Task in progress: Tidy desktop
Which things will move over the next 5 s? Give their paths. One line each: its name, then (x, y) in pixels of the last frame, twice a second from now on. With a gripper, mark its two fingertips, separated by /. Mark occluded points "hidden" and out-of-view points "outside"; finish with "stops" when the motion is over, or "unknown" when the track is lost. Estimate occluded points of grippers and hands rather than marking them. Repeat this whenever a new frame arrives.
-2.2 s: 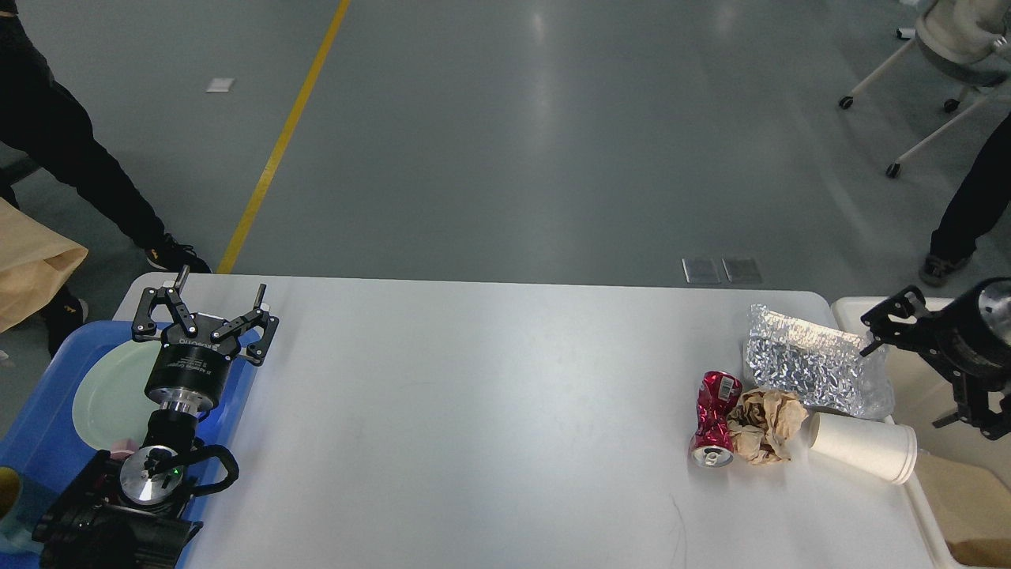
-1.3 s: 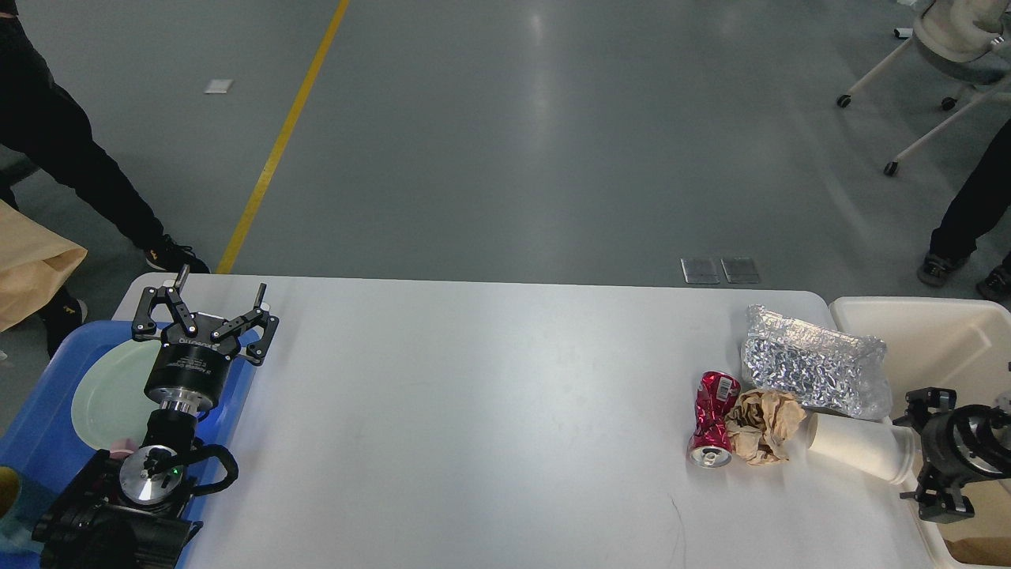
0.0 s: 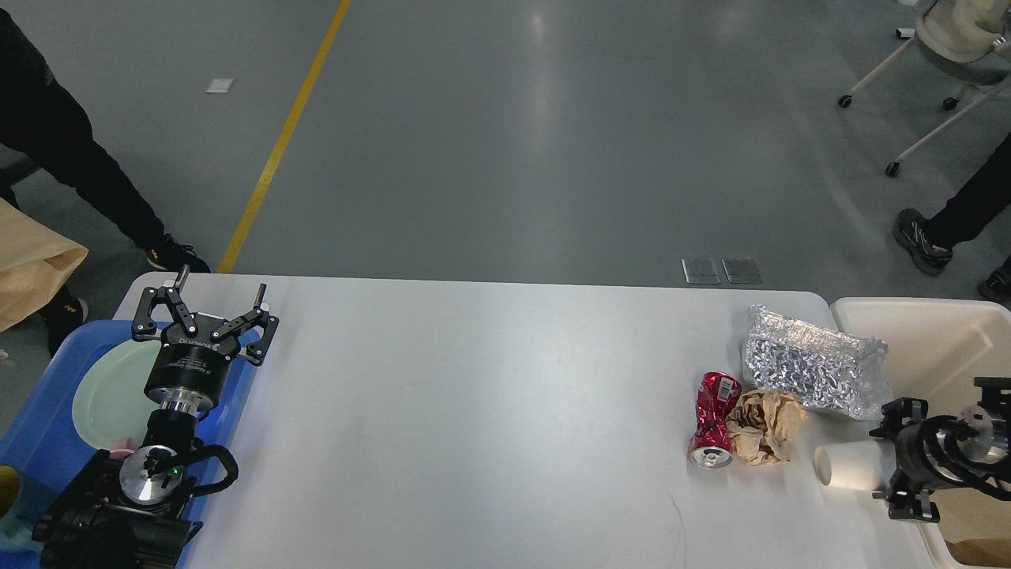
white paper cup: (867, 465) (862, 476) (875, 456) (882, 417) (881, 375) (947, 297) (987, 380) (993, 490) (981, 522) (975, 535) (985, 550)
robot's right gripper: (874, 442)/(878, 489) (861, 481)/(861, 481) (878, 473)/(878, 473) (873, 387)/(873, 387) (852, 356)/(852, 356) (943, 279)/(943, 279) outside outside (969, 469)/outside (973, 467)/outside (970, 420)/outside

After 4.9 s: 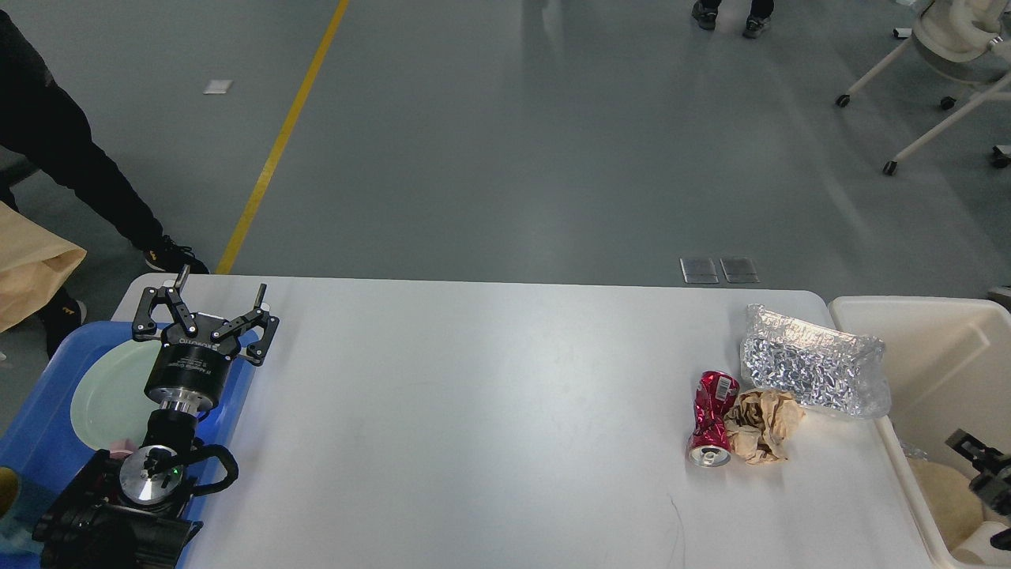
crumpled brown paper: (766, 425) (766, 425) (766, 425) (766, 425) (766, 426) (766, 428) (766, 430) (765, 431) (765, 423) (774, 417) (806, 358)
robot's right gripper: (974, 446)/outside (887, 310)/(969, 332) (797, 286)/(896, 287) (776, 305)/(877, 309) (752, 343)/(837, 356) (749, 399)/(815, 424) (735, 428)/(797, 456) (747, 444)/(771, 457) (760, 453)/(760, 453) (763, 464)/(763, 464) (815, 397)/(815, 397)

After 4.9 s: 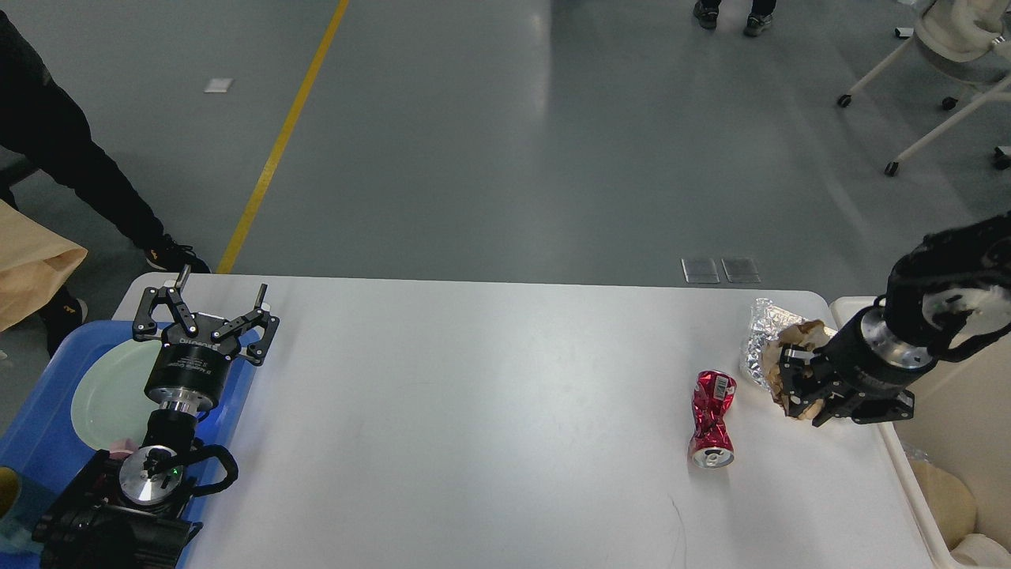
crumpled brown paper: (799, 370) (834, 309) (966, 297) (1006, 394) (986, 479) (972, 474) (974, 512) (975, 520) stops
robot's right gripper: (802, 420)/(802, 420) (849, 359)/(849, 359) (991, 340)/(991, 340) outside (996, 511)/(996, 511) (955, 485)/outside (968, 466)/outside (926, 335)/(1003, 372) (789, 219)/(887, 230) (754, 257)/(857, 262) (728, 332)/(810, 345)

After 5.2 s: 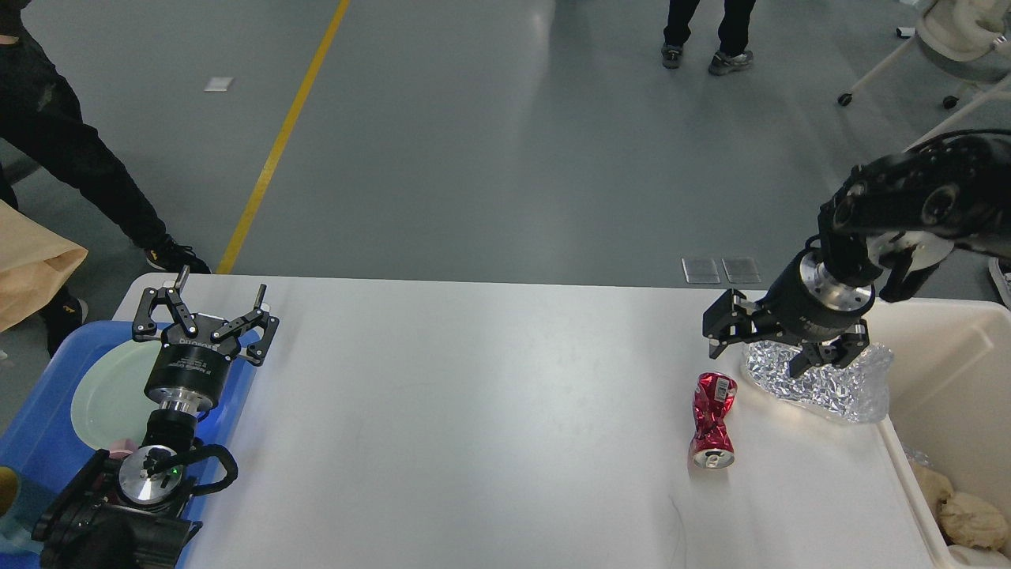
crushed red can: (712, 419) (712, 419) (712, 419) (709, 418) (707, 418) (722, 410) (762, 367) (830, 309) (922, 418) (990, 506) (983, 516)
robot's right gripper: (711, 361)/(784, 377) (681, 402)/(743, 417) (691, 398)/(749, 415) (692, 398)/(723, 410) (708, 418)/(708, 418) (715, 403)/(715, 403) (740, 340)/(740, 340) (834, 295)/(834, 295) (1006, 375)/(1006, 375) outside (1003, 512)/(1003, 512)

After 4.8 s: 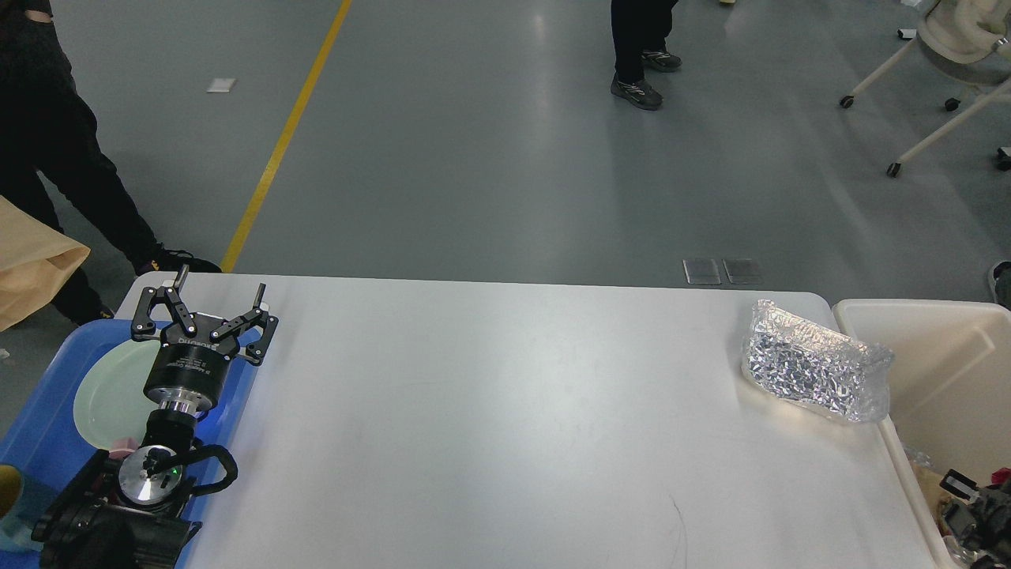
crushed red can: (983, 515) (983, 518) (955, 527) stops
robot's right gripper: (1004, 511)/(1004, 511) (985, 507)/outside (965, 465)/outside (970, 405)/outside (857, 293)/(945, 311) (795, 280)/(903, 285) (784, 292)/(888, 297) (781, 278)/(879, 294) (805, 282)/(868, 332) (791, 331)/(803, 390) (790, 371)/(795, 427)

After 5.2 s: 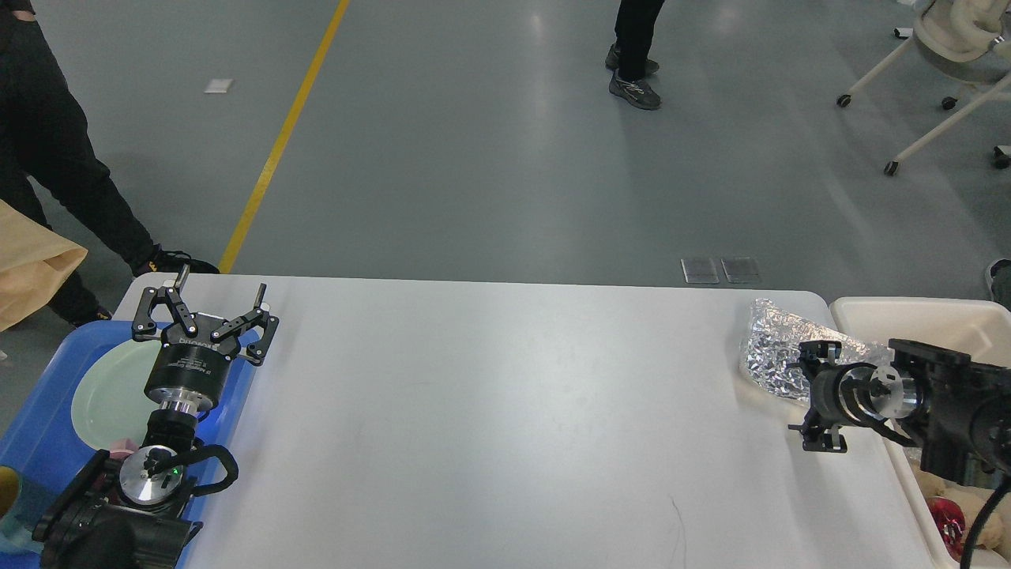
silver foil bag: (815, 362) (815, 362) (809, 368) (810, 354) (798, 320) (757, 291) (784, 254) (891, 241) (980, 297) (992, 401) (979, 473)
robot's right gripper: (789, 370)/(791, 417) (791, 397)/(791, 414) (792, 411)/(792, 411) (786, 397)/(786, 397) (837, 361)/(837, 361) (832, 324)/(832, 324) (823, 302)/(823, 302) (951, 271)/(951, 271) outside outside outside

